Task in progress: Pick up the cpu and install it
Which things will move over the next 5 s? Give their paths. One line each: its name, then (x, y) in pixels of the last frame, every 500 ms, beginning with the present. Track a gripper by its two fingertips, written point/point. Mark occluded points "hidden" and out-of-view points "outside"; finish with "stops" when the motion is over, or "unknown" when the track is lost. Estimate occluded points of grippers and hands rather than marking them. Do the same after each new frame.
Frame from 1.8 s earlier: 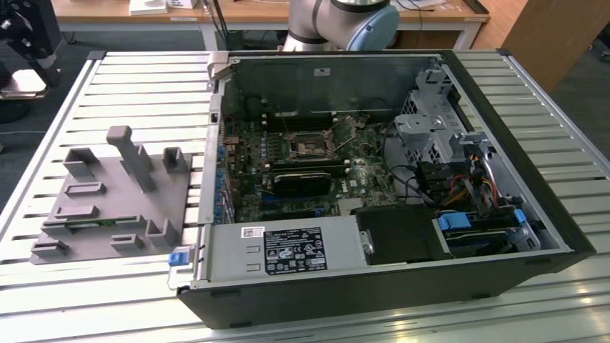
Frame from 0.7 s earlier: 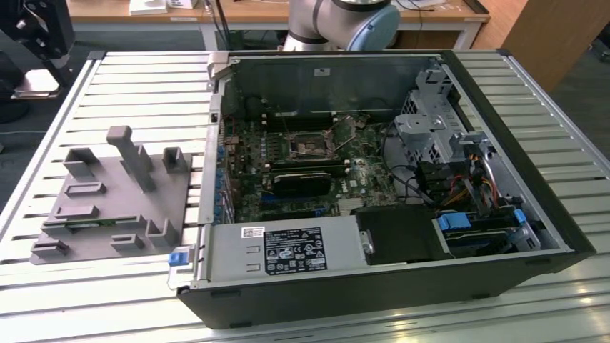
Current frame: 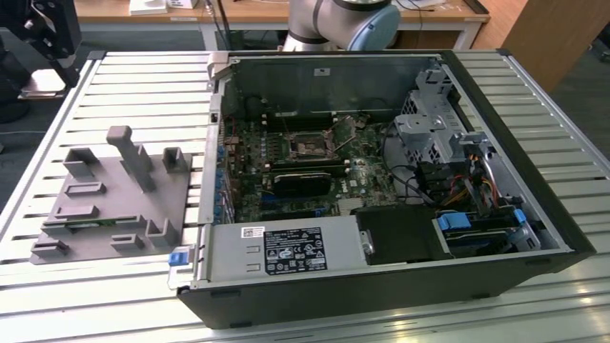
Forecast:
silver cpu chip: (47, 83) (50, 83) (54, 83) (59, 83) (63, 83) (67, 82) (71, 82) (74, 82) (77, 82) (81, 82) (84, 82)
gripper: (81, 117)/(41, 120) (85, 117)/(45, 119) (88, 117)/(49, 119) (93, 116)/(53, 119) (96, 116)/(57, 119) (100, 116)/(61, 118) (103, 116)/(64, 118) (106, 115)/(67, 118) (109, 115)/(70, 118) (112, 115)/(73, 117) (115, 115)/(76, 117)

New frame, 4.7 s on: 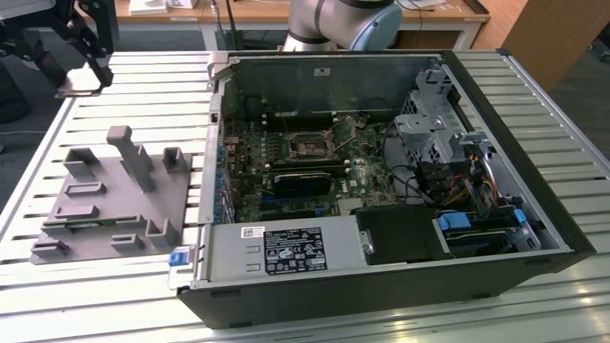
silver cpu chip: (82, 82) (85, 82) (88, 82) (91, 82) (94, 82) (99, 81) (102, 81) (105, 81) (108, 81) (111, 81) (114, 81)
gripper: (114, 115)/(75, 117) (116, 115)/(78, 117) (119, 114)/(80, 117) (122, 114)/(83, 117) (125, 114)/(86, 117) (128, 114)/(90, 116) (132, 114)/(94, 116) (135, 113)/(97, 116) (138, 113)/(100, 116) (141, 113)/(103, 115) (144, 113)/(106, 115)

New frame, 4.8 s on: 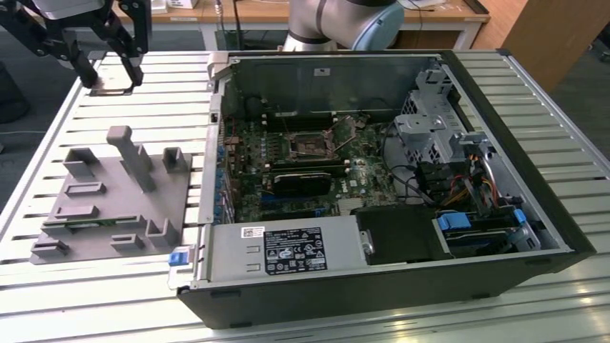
silver cpu chip: (112, 81) (116, 81) (119, 81) (122, 81) (126, 81) (129, 81) (133, 81) (135, 80) (138, 80) (141, 80) (143, 80)
gripper: (143, 113)/(104, 115) (145, 113)/(107, 115) (149, 112)/(110, 115) (152, 112)/(114, 115) (156, 112)/(118, 114) (159, 112)/(121, 114) (162, 111)/(124, 114) (164, 111)/(127, 114) (167, 111)/(129, 114) (169, 111)/(131, 113) (171, 111)/(134, 113)

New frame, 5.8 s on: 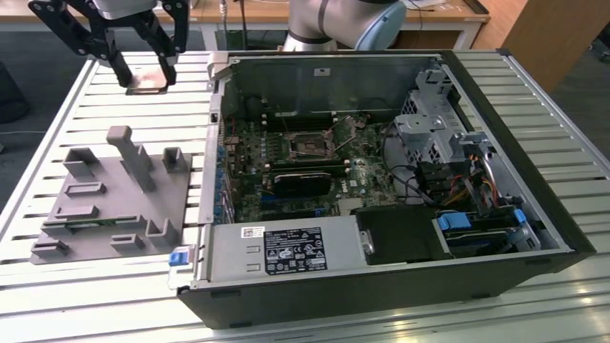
silver cpu chip: (147, 80) (151, 80) (155, 80) (157, 80) (160, 80) (162, 80) (164, 80) (166, 80) (167, 80) stops
gripper: (175, 111)/(137, 113) (178, 110)/(141, 113) (182, 110)/(145, 112) (185, 110)/(148, 112) (187, 110)/(150, 112) (189, 110)/(152, 112) (191, 109)/(154, 112) (192, 109)/(155, 112) stops

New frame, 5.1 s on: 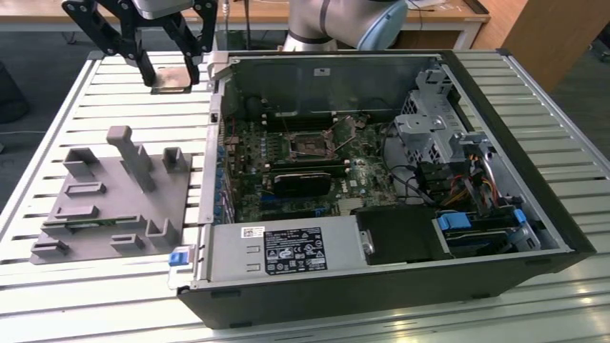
silver cpu chip: (172, 79) (173, 79) (175, 79) (177, 79) (179, 79) (182, 79) (185, 79) (190, 79) (195, 78) (198, 78) (201, 78)
gripper: (197, 109)/(160, 111) (199, 109)/(162, 111) (201, 109)/(164, 111) (203, 108)/(166, 111) (205, 108)/(168, 111) (207, 108)/(170, 111) (210, 108)/(174, 110) (215, 108)/(179, 110) (219, 107)/(183, 110) (223, 107)/(186, 109) (225, 106)/(189, 109)

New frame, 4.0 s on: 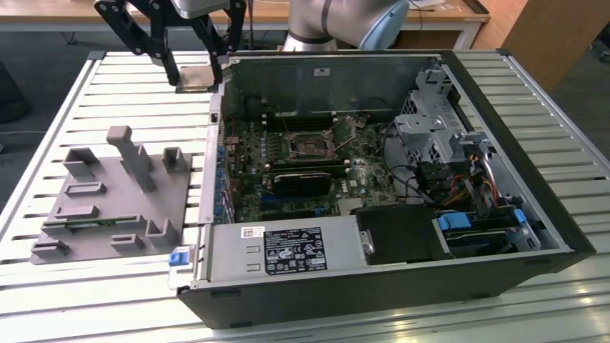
silver cpu chip: (195, 78) (198, 78) (201, 78) (203, 77) (205, 77) (207, 77) (208, 77) (211, 77) (215, 76) (218, 75) (225, 72)
gripper: (219, 107)/(183, 110) (223, 107)/(186, 109) (225, 106)/(189, 109) (227, 106)/(191, 109) (228, 106)/(192, 108) (230, 105)/(194, 108) (232, 105)/(196, 108) (234, 105)/(198, 107) (236, 104)/(200, 107) (240, 102)/(205, 105) (246, 99)/(211, 102)

